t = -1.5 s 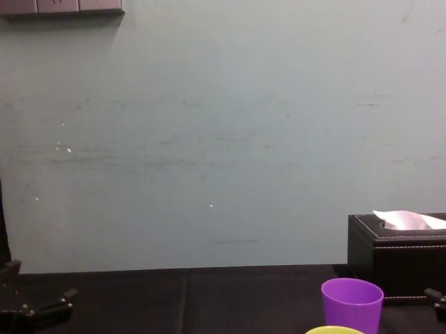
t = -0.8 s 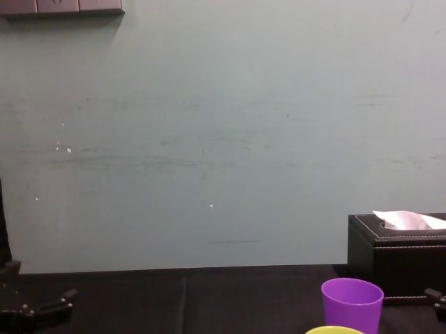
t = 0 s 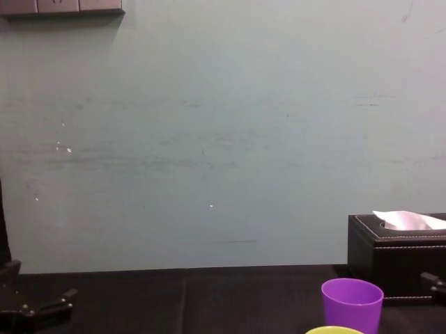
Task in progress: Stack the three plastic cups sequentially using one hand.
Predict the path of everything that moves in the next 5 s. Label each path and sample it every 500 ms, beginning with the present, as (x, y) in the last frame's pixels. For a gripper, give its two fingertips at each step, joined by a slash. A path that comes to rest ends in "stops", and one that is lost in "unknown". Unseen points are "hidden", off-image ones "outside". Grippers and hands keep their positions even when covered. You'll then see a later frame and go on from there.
blue plastic cup: hidden hidden hidden hidden hidden hidden hidden hidden hidden (431, 285) (386, 251)
right gripper: (424, 279)/(445, 257) outside outside outside outside outside outside outside outside (403, 286)/(432, 270) (356, 249)/(385, 236)

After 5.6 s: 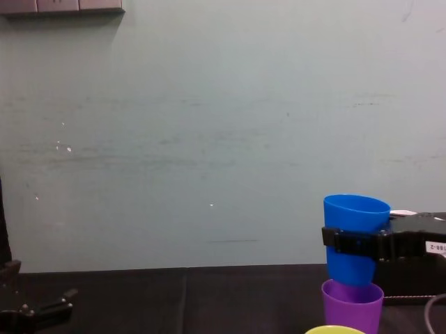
blue plastic cup: (355, 239) (355, 252) (355, 264) (354, 287) (353, 310) stops
right gripper: (325, 236)/(354, 225) (326, 249)/(354, 237) (327, 261)/(355, 248) (324, 262)/(361, 245) (335, 261)/(380, 241) (354, 258)/(401, 237) outside outside outside outside outside

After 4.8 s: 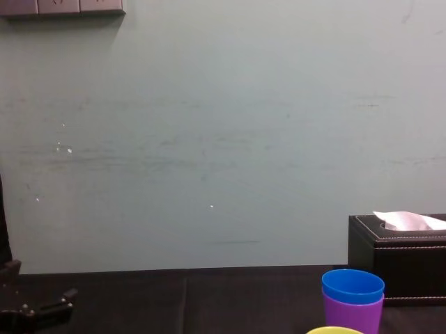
yellow plastic cup: (334, 333) (335, 333) (339, 333) (339, 311) (339, 252) (347, 213) (356, 231) (353, 243) (352, 251) (352, 268) (352, 288)
right gripper: outside outside outside outside (309, 261)/(338, 239) (320, 218)/(347, 202) (331, 236)/(355, 217) (329, 249)/(352, 228) (328, 257)/(351, 236) (339, 251)/(372, 231) (354, 242)/(398, 224)

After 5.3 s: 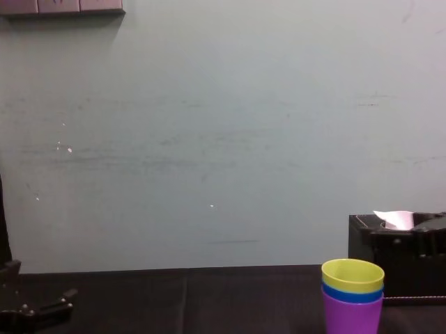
right gripper: (363, 236)/(414, 219) (420, 257)/(445, 237) (428, 278)/(445, 258) stops

